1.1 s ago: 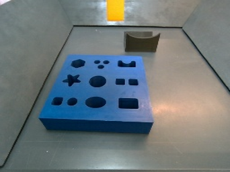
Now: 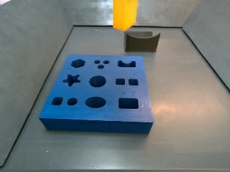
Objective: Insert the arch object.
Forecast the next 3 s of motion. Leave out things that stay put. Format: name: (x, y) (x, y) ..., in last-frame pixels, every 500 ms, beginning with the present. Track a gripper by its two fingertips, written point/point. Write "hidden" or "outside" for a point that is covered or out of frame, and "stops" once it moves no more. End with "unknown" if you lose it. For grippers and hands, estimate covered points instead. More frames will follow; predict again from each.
yellow arch block: (125, 5) (126, 13) (126, 25) (126, 38) (125, 47) (127, 52) (128, 57)
robot gripper: outside (133, 4)/(122, 2) (130, 21)/(125, 16) (126, 37)/(126, 30) (125, 46)/(126, 39) (127, 51)/(128, 45) (129, 56)/(129, 50)

